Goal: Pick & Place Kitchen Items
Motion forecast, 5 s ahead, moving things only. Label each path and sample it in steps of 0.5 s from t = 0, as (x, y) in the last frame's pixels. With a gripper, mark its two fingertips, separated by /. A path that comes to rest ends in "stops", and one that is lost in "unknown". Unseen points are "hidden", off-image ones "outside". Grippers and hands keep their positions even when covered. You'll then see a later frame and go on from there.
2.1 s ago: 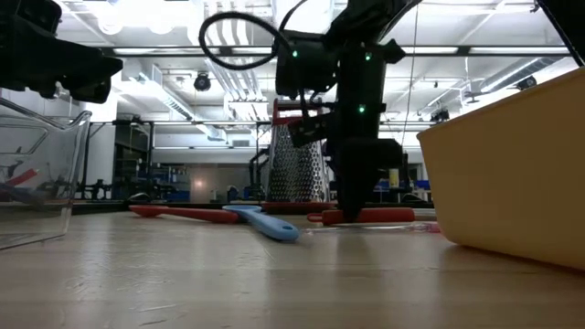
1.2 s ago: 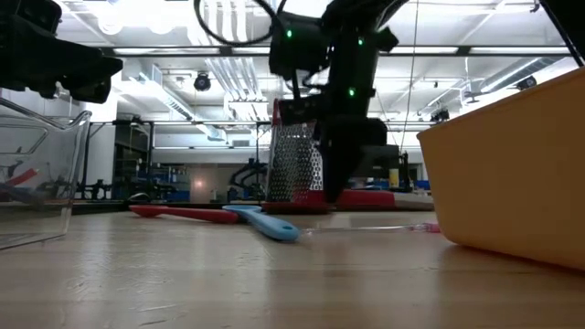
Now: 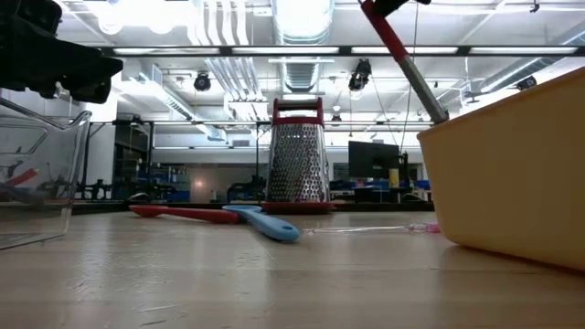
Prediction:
red skimmer with steel shaft: (420, 87) (371, 139) (342, 169) (342, 168) (340, 169) (340, 170) (374, 129) (417, 78) (498, 1) (529, 11) (559, 21)
robot's right gripper: (370, 18)/(372, 21) (375, 29)/(375, 29) (354, 70)/(355, 71) (337, 146)/(349, 144) (318, 169)/(332, 162) (320, 172)/(330, 165) (328, 158)/(329, 158) (370, 90)/(372, 91) (502, 20)/(504, 22) outside outside

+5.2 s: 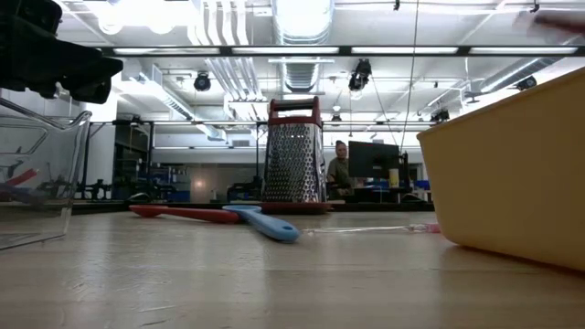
red skimmer with steel shaft: (571, 26) (571, 52) (571, 78) (571, 93) stops
light blue spoon: (261, 222) (261, 222) (261, 222) (261, 222) (261, 222) (261, 222) (261, 222) (261, 222) (263, 222) (271, 222) (283, 208)
clear utensil with pink tip: (375, 229) (375, 229) (375, 229) (375, 229) (375, 229) (375, 229) (375, 229) (375, 229) (375, 229) (375, 229) (390, 228)
robot's right gripper: outside outside outside outside/(464, 11) (368, 44)/(380, 51) (310, 29)/(321, 45) (278, 112)/(295, 119) (239, 182)/(265, 181) (240, 221)/(262, 215) (249, 229)/(262, 224) (266, 220)/(268, 219)

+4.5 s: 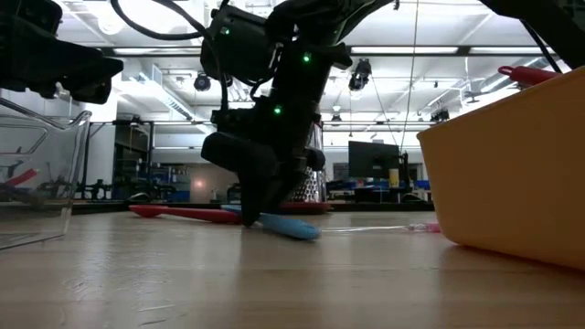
light blue spoon: (271, 222) (283, 208) (297, 181) (331, 111) (367, 48) hidden hidden hidden hidden hidden hidden
clear utensil with pink tip: (375, 229) (390, 228) (399, 227) stops
robot's right gripper: (249, 229)/(262, 224) (266, 220)/(268, 219) (271, 190)/(273, 189) (291, 125)/(293, 125) (369, 17)/(371, 18) outside outside outside outside outside (500, 1)/(502, 6)

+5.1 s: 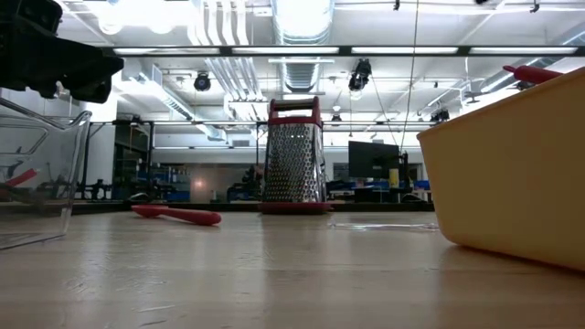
red slotted spoon: (177, 215) (177, 215) (177, 215) (177, 215) (177, 215) (177, 215) (177, 215) (185, 184) (194, 146) (199, 116) (183, 115)
robot's left gripper: (121, 71)/(102, 62) (120, 22)/(100, 5) (130, 27)/(116, 7) (141, 71)/(136, 66) (175, 116)/(164, 118) (179, 168)/(167, 172) (177, 204)/(163, 209) (178, 209)/(174, 211) (192, 181)/(188, 182) (199, 109)/(195, 105) (175, 115)/(171, 110)
robot's right gripper: (477, 2)/(477, 3) (405, 1)/(405, 1) outside outside (296, 3)/(296, 3) outside outside outside outside (290, 38)/(290, 40) (265, 80)/(270, 63)

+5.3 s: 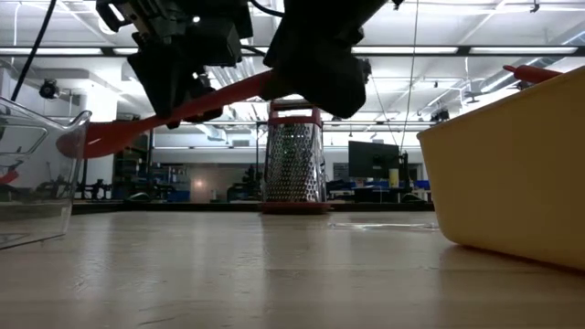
red slotted spoon: (174, 114) (170, 113) (167, 111) (167, 110) (167, 109) (222, 95) (277, 80) (320, 52) (363, 24) (405, 18) (438, 44)
robot's left gripper: (173, 114)/(169, 108) (171, 113)/(167, 108) (165, 109)/(160, 102) (163, 108)/(159, 101) (164, 107)/(159, 100) (206, 116)/(195, 101) (251, 68)/(241, 53) (243, 5)/outside (239, 6)/outside stops
robot's right gripper: (264, 99)/(268, 70) (263, 88)/(264, 76) (262, 88)/(263, 77) (259, 103)/(261, 82) (263, 100)/(263, 93) (276, 105)/(276, 97) (355, 67)/(355, 61) outside outside outside (575, 32)/(569, 32)

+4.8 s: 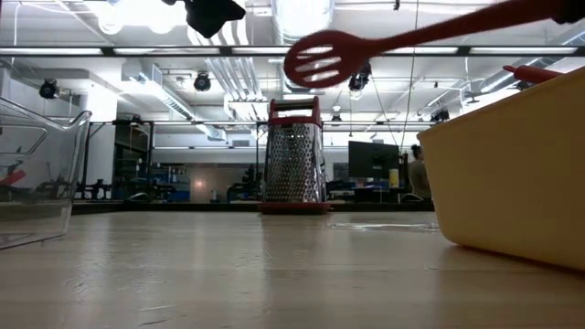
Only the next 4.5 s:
red slotted spoon: (430, 35) (450, 57) (466, 75) hidden hidden hidden hidden hidden hidden (543, 4)
robot's left gripper: (239, 9)/outside (239, 9)/outside (247, 3)/outside outside outside outside outside outside outside outside
robot's right gripper: (571, 16)/(564, 16) (581, 36)/(575, 36) outside outside outside outside outside outside outside outside

